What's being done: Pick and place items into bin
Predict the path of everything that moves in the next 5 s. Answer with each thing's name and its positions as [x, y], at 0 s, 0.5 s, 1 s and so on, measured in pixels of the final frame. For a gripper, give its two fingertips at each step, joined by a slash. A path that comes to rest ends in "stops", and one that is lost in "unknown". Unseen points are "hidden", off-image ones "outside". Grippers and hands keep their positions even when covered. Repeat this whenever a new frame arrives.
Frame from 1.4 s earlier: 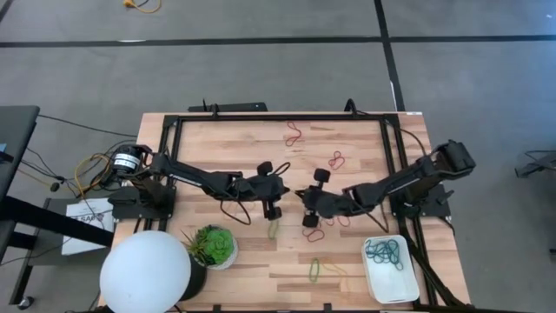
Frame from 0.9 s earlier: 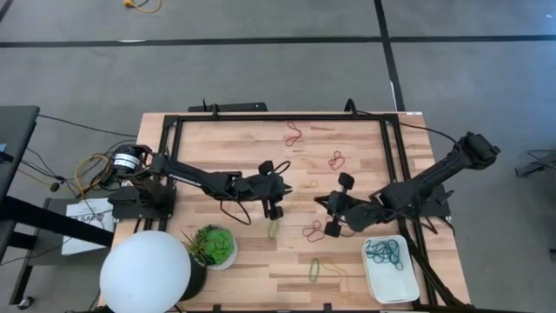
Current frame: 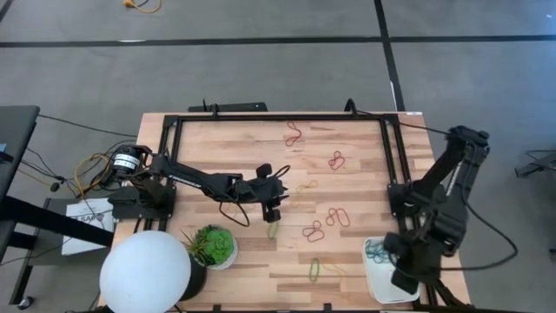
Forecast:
yellow rubber band: hidden hidden hidden hidden hidden hidden hidden hidden [246, 195] [267, 199] hidden
robot's left gripper: [287, 190]/[289, 195] [287, 190]/[288, 195] [286, 189]/[287, 194] [281, 183]/[283, 188] [266, 174]/[268, 180] [256, 171]/[259, 177] [240, 164]/[244, 169] stops
robot's right gripper: [400, 273]/[400, 273] [398, 265]/[398, 263] [389, 261]/[389, 257] [337, 211]/[338, 207] [296, 203]/[296, 199] [267, 199]/[266, 193] [248, 199]/[248, 192] [249, 202]/[249, 196] [255, 205]/[255, 204] [279, 202]/[279, 202] [365, 225]/[365, 225]

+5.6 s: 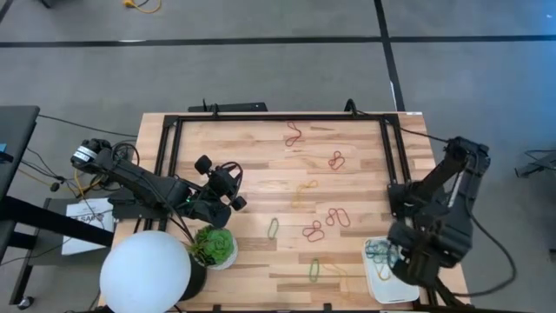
robot's left gripper: [238, 165]/[242, 170] [238, 165]/[242, 170] [238, 165]/[242, 170] [238, 165]/[242, 170] [238, 164]/[242, 169] [238, 158]/[243, 163] [240, 153]/[244, 157] [239, 151]/[244, 155] [257, 149]/[258, 155] [292, 173]/[293, 178] [301, 178]/[302, 182]
robot's right gripper: [408, 251]/[408, 251] [413, 256]/[413, 256] [407, 256]/[407, 256] [403, 254]/[403, 254] [392, 266]/[392, 266] [387, 266]/[387, 266] [384, 262]/[386, 259] [373, 263]/[375, 258] [338, 225]/[340, 220] [331, 207]/[333, 203] [327, 195]/[330, 191]

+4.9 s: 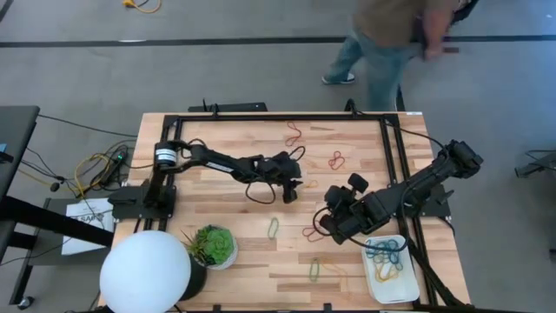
yellow rubber band: [303, 192] [303, 192] [303, 192] [303, 192] [302, 195] [300, 203] [299, 210] [300, 214] [303, 218] stops
robot's left gripper: [301, 177]/[302, 182] [298, 174]/[300, 179] [301, 181]/[302, 186] [305, 183]/[306, 188] [302, 186]/[302, 186] [299, 185]/[299, 185] [297, 209]/[297, 209] [298, 213]/[298, 213] stops
robot's right gripper: [327, 196]/[330, 192] [327, 199]/[330, 195] [325, 205]/[328, 202] [325, 209]/[328, 205] [325, 212]/[327, 208] [319, 218]/[322, 214] [314, 223]/[317, 216] [307, 218]/[312, 208] [303, 215]/[307, 206] [305, 213]/[306, 211] [306, 215]/[306, 215]

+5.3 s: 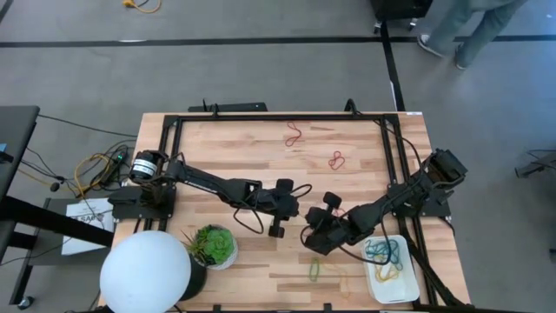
yellow rubber band: [303, 219] [304, 219] [305, 219] [316, 218] [329, 217] hidden hidden hidden hidden [397, 283] [397, 283]
robot's left gripper: [297, 213]/[297, 213] [305, 212]/[305, 212] [305, 208]/[304, 212] [302, 206]/[301, 214] [300, 201]/[300, 209] [299, 201]/[298, 208] [299, 201]/[298, 208] [300, 200]/[299, 208] [300, 200]/[299, 208] [300, 206]/[299, 213] [296, 217]/[294, 224]
robot's right gripper: [306, 216]/[306, 216] [306, 215]/[306, 215] [306, 215]/[306, 215] [309, 213]/[309, 213] [337, 207]/[337, 207] [383, 271]/[383, 271] [407, 271]/[407, 271] [416, 270]/[419, 267] [368, 256]/[370, 252] [331, 258]/[332, 254] [339, 270]/[340, 266]

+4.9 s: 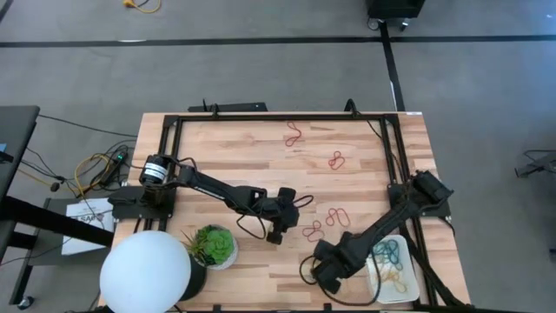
robot's left gripper: [296, 216]/[294, 224] [296, 217]/[294, 224] [296, 216]/[294, 224] [296, 216]/[294, 224] [295, 216]/[293, 224] [295, 216]/[293, 224] [296, 216]/[294, 224] [296, 216]/[294, 224] [296, 216]/[294, 223] [293, 214]/[291, 221] [281, 160]/[279, 168]
robot's right gripper: [337, 267]/[338, 264] [339, 269]/[341, 266] [341, 268]/[342, 265] [347, 267]/[347, 267] [392, 275]/[392, 275] [406, 277]/[406, 277] [401, 275]/[401, 275] [406, 274]/[406, 274] [400, 269]/[402, 266] [384, 275]/[386, 269] [359, 224]/[360, 218]

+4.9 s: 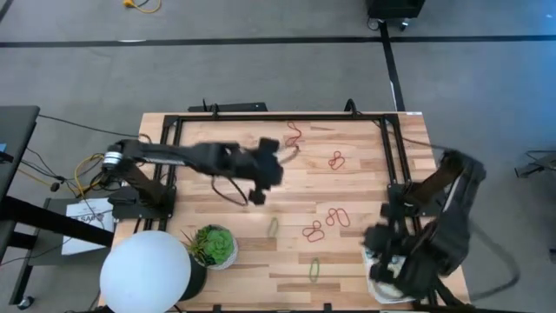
robot's left gripper: [283, 169]/[281, 177] [290, 143]/[291, 150] [294, 138]/[297, 144] [289, 128]/[292, 134] [289, 131]/[293, 136] [296, 128]/[299, 132] [300, 123]/[303, 127] [285, 112]/[286, 118] [265, 129]/[267, 136] [245, 137]/[248, 143] [246, 144]/[248, 149]
robot's right gripper: [360, 241]/[361, 235] [353, 188]/[355, 183] [336, 177]/[337, 173] [332, 179]/[333, 175] [330, 175]/[332, 171] [329, 177]/[331, 173] [329, 177]/[331, 173] [319, 167]/[321, 162] [312, 146]/[317, 137] [298, 140]/[303, 135] [298, 135]/[304, 130]

